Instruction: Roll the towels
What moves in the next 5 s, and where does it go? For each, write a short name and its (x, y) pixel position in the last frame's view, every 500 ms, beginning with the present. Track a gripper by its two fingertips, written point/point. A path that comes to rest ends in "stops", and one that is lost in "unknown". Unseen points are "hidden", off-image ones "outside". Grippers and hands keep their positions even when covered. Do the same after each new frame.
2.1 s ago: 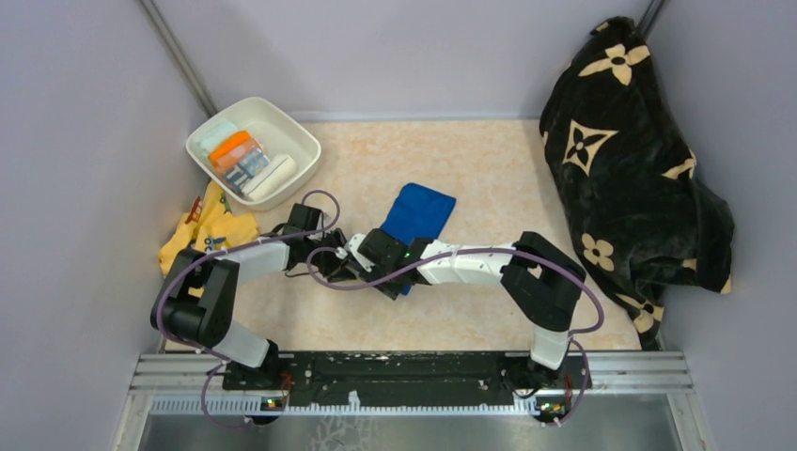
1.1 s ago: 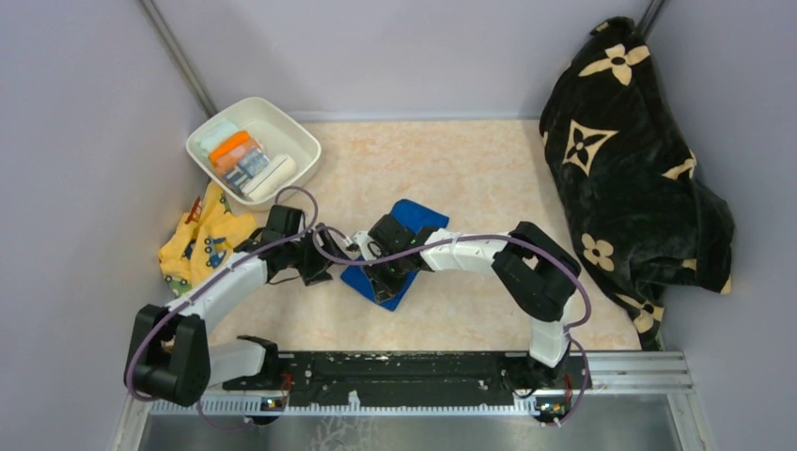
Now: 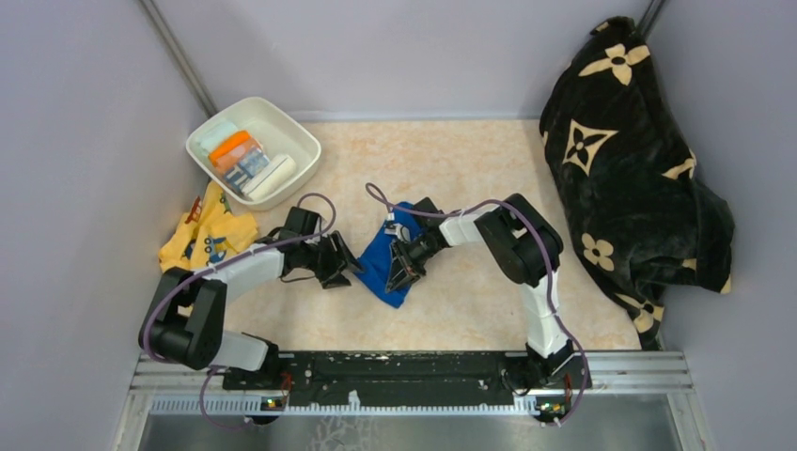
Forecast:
blue towel: (396, 254) (396, 253) (397, 251) (400, 251) (401, 248) (401, 247) (401, 247) (401, 247) (387, 257) (377, 265) (379, 265)
robot's left gripper: (352, 282)/(365, 270) (354, 279)/(367, 267) (356, 276)/(365, 268) (356, 276)/(364, 269) (356, 276)/(364, 269) (356, 276)/(364, 269) (356, 275)/(364, 269) (356, 276)/(364, 268) (341, 279)/(356, 267) (323, 285)/(343, 271) (335, 289)/(349, 278)
robot's right gripper: (387, 292)/(387, 293) (387, 289)/(387, 289) (390, 281)/(393, 281) (370, 288)/(377, 276) (381, 298)/(388, 285) (387, 290)/(394, 277) (389, 286)/(396, 272) (390, 288)/(396, 274) (379, 292)/(379, 291) (374, 301)/(375, 301) (374, 301)/(375, 301)

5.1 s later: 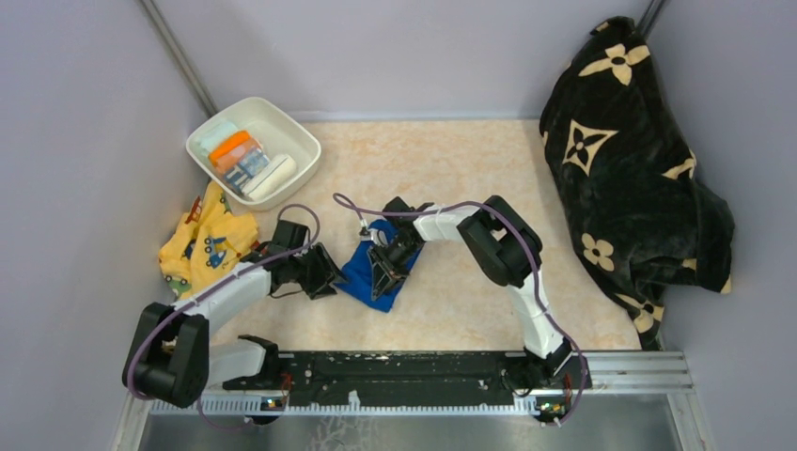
robot's left gripper: (336, 290)/(348, 280) (339, 291)/(348, 282) (339, 291)/(348, 282) (339, 289)/(349, 280) (330, 282)/(346, 271) (322, 276)/(340, 262) (338, 278)/(351, 267) (346, 270)/(357, 262) (346, 270)/(358, 261) (345, 268)/(361, 257) (337, 257)/(355, 242)
robot's right gripper: (374, 300)/(376, 300) (375, 286)/(383, 276) (372, 302)/(378, 287) (376, 299)/(381, 283) (377, 291)/(377, 289) (375, 292)/(376, 292) (376, 289)/(377, 289) (377, 274)/(388, 265) (373, 293)/(382, 276) (382, 287)/(384, 282) (383, 282)/(384, 281)

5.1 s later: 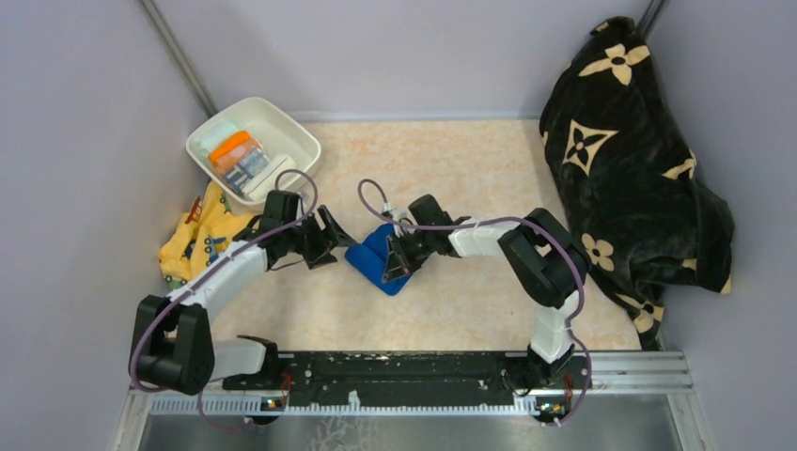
robot's left gripper: (338, 258)/(355, 243) (354, 266)/(370, 253) (362, 264)/(372, 257) (361, 264)/(372, 257) (359, 263)/(374, 253) (344, 259)/(364, 245) (353, 273)/(367, 263) (360, 269)/(373, 261) (361, 269)/(375, 260) (358, 268)/(378, 257) (349, 273)/(371, 258)
robot's right gripper: (383, 282)/(384, 281) (388, 281)/(388, 282) (390, 272)/(399, 268) (382, 295)/(393, 279) (389, 282)/(390, 281) (380, 285)/(381, 284) (383, 286)/(384, 286) (386, 282)/(400, 275) (376, 291)/(389, 275) (389, 284)/(392, 281) (384, 287)/(385, 286)

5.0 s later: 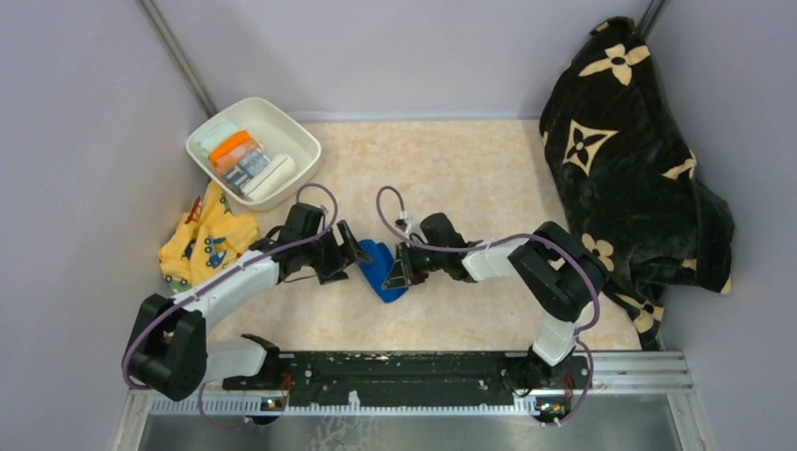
blue towel: (382, 270) (386, 279) (389, 279) (390, 278) (382, 255) (341, 212) (292, 170) (278, 164) (277, 168) (280, 173) (281, 178)
robot's left gripper: (350, 275)/(371, 261) (367, 277)/(382, 264) (374, 280)/(389, 267) (384, 278)/(390, 274) (380, 253)/(385, 252) (323, 168)/(328, 169) (283, 143)/(288, 145) (277, 160)/(282, 163) (273, 160)/(278, 163) (279, 170)/(284, 174) (284, 180)/(289, 184)
robot's right gripper: (384, 287)/(386, 287) (392, 297)/(393, 298) (395, 296)/(396, 297) (395, 295)/(396, 297) (397, 282)/(411, 285) (418, 287)/(434, 283) (421, 291)/(438, 286) stops

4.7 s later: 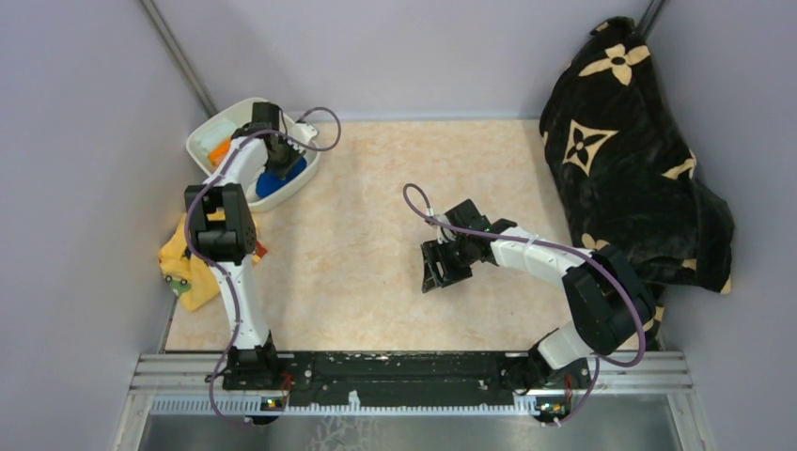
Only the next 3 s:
blue towel: (281, 176) (280, 179) (276, 185) (271, 193) stops
robot's left gripper: (280, 172)/(285, 176) (282, 182)/(287, 186) (275, 191)/(280, 193) (265, 191)/(282, 197) (258, 190)/(284, 199) (253, 182)/(286, 185) (208, 193)/(249, 182)
robot's right gripper: (424, 289)/(441, 284) (424, 289)/(441, 283) (426, 288)/(443, 282) (428, 283)/(445, 277) (433, 277)/(450, 269) (447, 238)/(473, 230) (520, 179)/(561, 185)

